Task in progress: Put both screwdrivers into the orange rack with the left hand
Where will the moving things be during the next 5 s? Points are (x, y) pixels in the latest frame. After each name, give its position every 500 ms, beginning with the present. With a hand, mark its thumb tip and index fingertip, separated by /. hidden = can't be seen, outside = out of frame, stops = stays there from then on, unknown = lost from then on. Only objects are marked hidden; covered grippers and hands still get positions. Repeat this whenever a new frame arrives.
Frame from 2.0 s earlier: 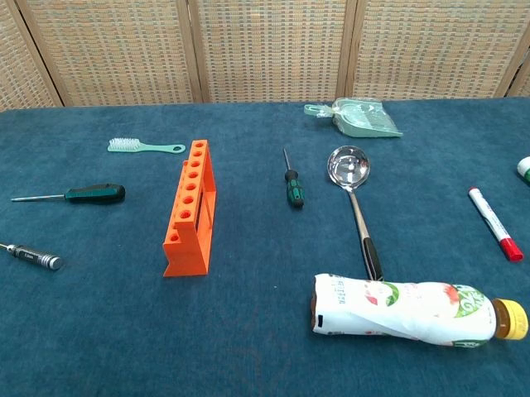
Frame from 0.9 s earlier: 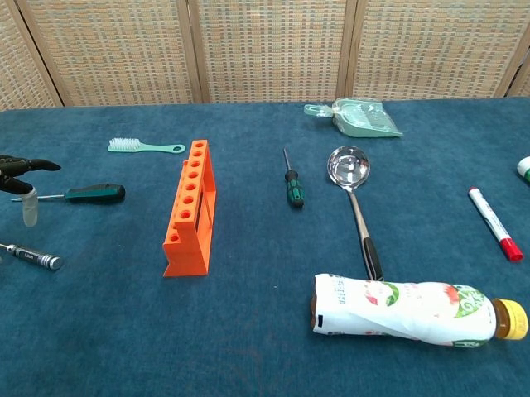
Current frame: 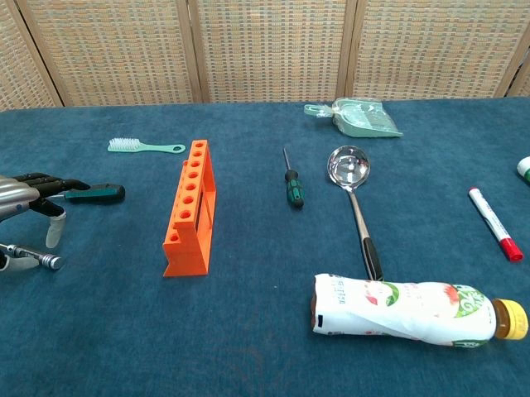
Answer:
black and silver screwdriver: (28, 255) (31, 256) (35, 234) (60, 113) (136, 84) (163, 103) (170, 122) (171, 126) (172, 152) (176, 179) (177, 187)
five-fingered robot hand: (37, 262)/(51, 246) (45, 269)/(55, 256) (48, 245)/(59, 232) (56, 108)/(68, 91) (126, 56)/(140, 42) (156, 71)/(169, 60) (163, 88)/(176, 78) (165, 94)/(176, 84) (168, 123)/(178, 113) (174, 156)/(183, 147) (174, 167)/(184, 158)

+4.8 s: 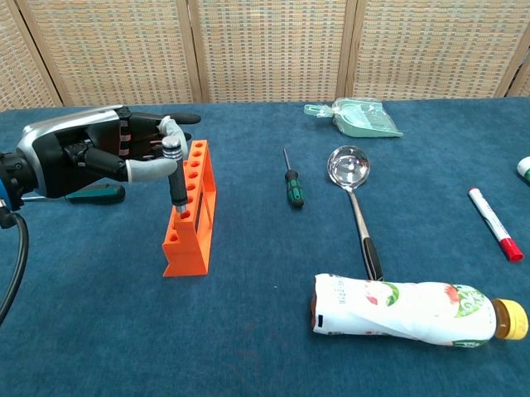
large green and black screwdriver: (79, 195) (79, 195) (79, 195) (79, 195) (79, 195) (79, 195) (79, 195) (79, 195) (88, 183) (108, 121) (137, 58)
five-fingered robot hand: (175, 165)/(185, 157) (174, 170)/(183, 160) (180, 175)/(188, 164) (171, 181)/(194, 119) (125, 169)/(153, 88) (72, 165)/(93, 109) (69, 189)/(82, 161) (95, 204)/(101, 182) (111, 190)/(112, 168) (120, 120)/(118, 94) (139, 38)/(135, 15)

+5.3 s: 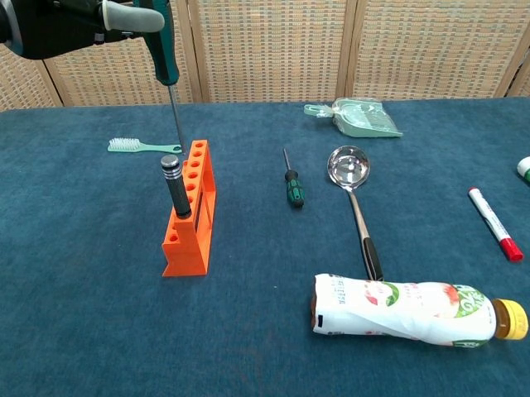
large green and black screwdriver: (164, 59) (162, 55) (174, 68) (176, 70) (180, 77) (183, 104) (188, 136) (188, 144) stops
five-fingered robot hand: (162, 22)/(159, 3) (163, 17)/(160, 0) (178, 34)/(173, 13) (180, 37)/(175, 16) (183, 45)/(178, 24) (186, 78)/(182, 56) (190, 116)/(186, 94) (191, 126)/(187, 103) (190, 129)/(193, 106) (174, 116)/(188, 79) (152, 95)/(166, 37)

